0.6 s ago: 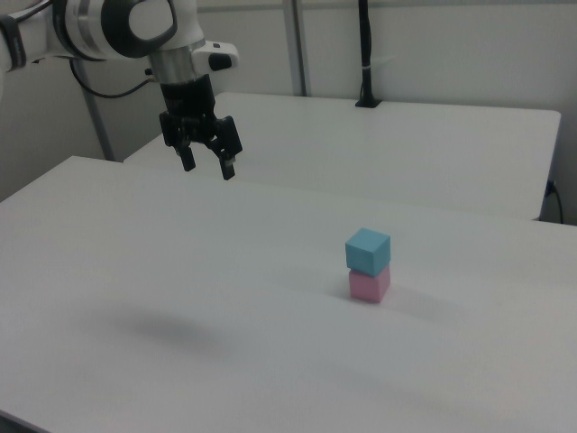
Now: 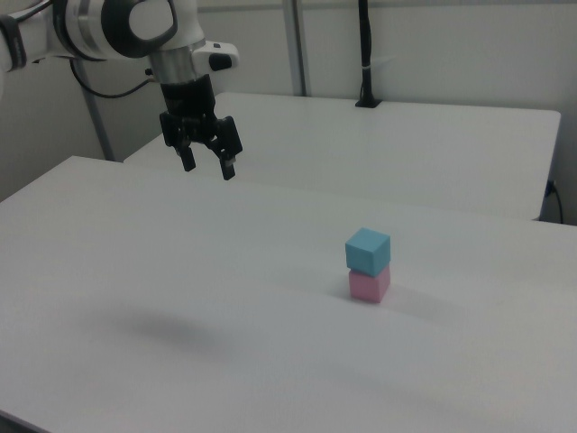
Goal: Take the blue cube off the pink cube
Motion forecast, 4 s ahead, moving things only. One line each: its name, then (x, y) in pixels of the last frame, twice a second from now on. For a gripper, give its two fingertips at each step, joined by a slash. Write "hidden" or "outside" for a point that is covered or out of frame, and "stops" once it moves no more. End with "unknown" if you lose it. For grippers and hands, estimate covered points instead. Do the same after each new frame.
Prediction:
blue cube: (368, 252) (368, 252) (368, 252) (364, 250) (331, 241) (299, 232) (269, 225) (256, 239) (250, 246)
gripper: (230, 177)/(194, 170) (262, 188)/(223, 180) (354, 231)/(317, 220) (381, 245)/(344, 234) (386, 257)/(355, 247) (370, 234)/(346, 227) (275, 228)/(254, 224) (268, 233)/(236, 228) (250, 208)/(217, 203)

